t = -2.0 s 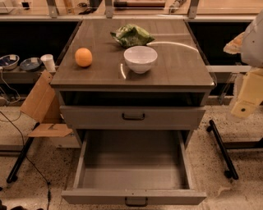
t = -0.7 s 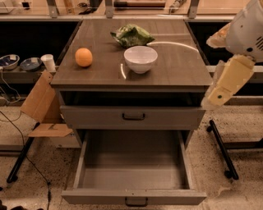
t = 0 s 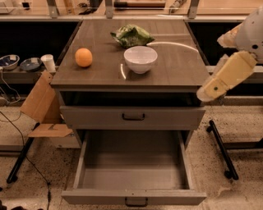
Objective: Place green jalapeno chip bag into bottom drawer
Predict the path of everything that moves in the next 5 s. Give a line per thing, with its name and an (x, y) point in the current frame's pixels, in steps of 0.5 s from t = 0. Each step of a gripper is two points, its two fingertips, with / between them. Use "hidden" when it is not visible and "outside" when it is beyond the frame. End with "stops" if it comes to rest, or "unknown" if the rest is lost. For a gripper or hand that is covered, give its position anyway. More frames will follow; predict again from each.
robot gripper: (201, 98)/(200, 94) (196, 70)/(195, 67) (194, 51)/(193, 48) (180, 44)/(180, 41) (149, 24)/(149, 21) (117, 11)/(119, 12) (107, 3)/(112, 10) (102, 3)/(115, 10) (99, 6)/(125, 8) (100, 11)/(142, 13) (99, 18)/(146, 19)

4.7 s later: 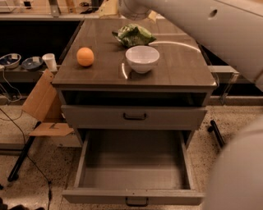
green jalapeno chip bag: (132, 36) (132, 36) (132, 36) (132, 36) (132, 36) (132, 36) (131, 36) (130, 36) (127, 35) stops
robot gripper: (100, 12)/(147, 14) (98, 22)/(146, 22) (102, 26)/(148, 26) (103, 26)/(148, 27) (104, 25)/(148, 26) (107, 25)/(147, 26) (109, 26)/(145, 27) (112, 27)/(141, 27) (118, 28)/(134, 28) (122, 29)/(130, 29) (123, 29)/(130, 29)

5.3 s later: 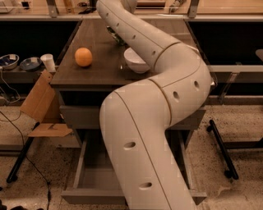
green jalapeno chip bag: (127, 33) (131, 28) (137, 22) (143, 20) (146, 24) (151, 30) (159, 39) (159, 39) (157, 37) (154, 35) (151, 35)
robot gripper: (124, 28)/(130, 28) (128, 23)/(134, 23) (134, 17)/(141, 17) (139, 17)/(146, 16) (142, 22)/(149, 20) (147, 29)/(153, 27) (154, 40)/(159, 37) (154, 40)/(160, 37) (154, 38)/(159, 35) (152, 37)/(157, 34) (150, 38)/(155, 34)

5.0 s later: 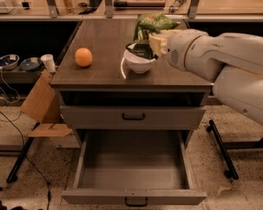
green jalapeno chip bag: (151, 35) (154, 55) (156, 74) (159, 92) (162, 111) (156, 124) (155, 122) (151, 132) (147, 142) (144, 150) (141, 155)
robot gripper: (150, 38)/(155, 34) (154, 59)/(159, 55) (158, 78)/(163, 74) (163, 97)/(167, 93) (168, 116)/(171, 112) (164, 129)/(167, 124) (163, 127)/(166, 122) (159, 137)/(163, 132) (156, 148)/(159, 142) (152, 156)/(155, 151) (149, 160)/(151, 155)

